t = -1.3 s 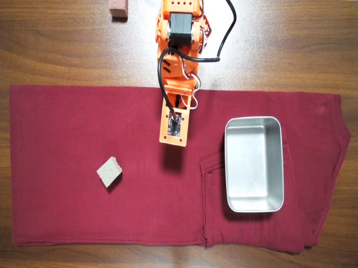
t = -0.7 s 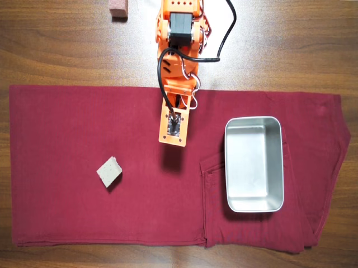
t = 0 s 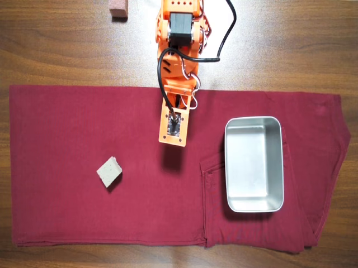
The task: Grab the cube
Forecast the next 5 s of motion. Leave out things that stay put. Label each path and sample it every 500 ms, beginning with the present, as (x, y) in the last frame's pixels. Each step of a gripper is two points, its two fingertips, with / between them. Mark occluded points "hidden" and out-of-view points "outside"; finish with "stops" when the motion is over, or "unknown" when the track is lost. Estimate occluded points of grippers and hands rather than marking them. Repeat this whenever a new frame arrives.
grey stone cube: (110, 171) hidden hidden hidden hidden (241, 167) stops
orange robot gripper: (173, 125)/(177, 126) (140, 145)/(153, 154) (106, 166)/(129, 182) (152, 174)/(175, 185) (218, 180)/(237, 181) (234, 171)/(258, 169) (216, 155)/(234, 153) (192, 138)/(203, 138) (173, 125)/(177, 126) stops

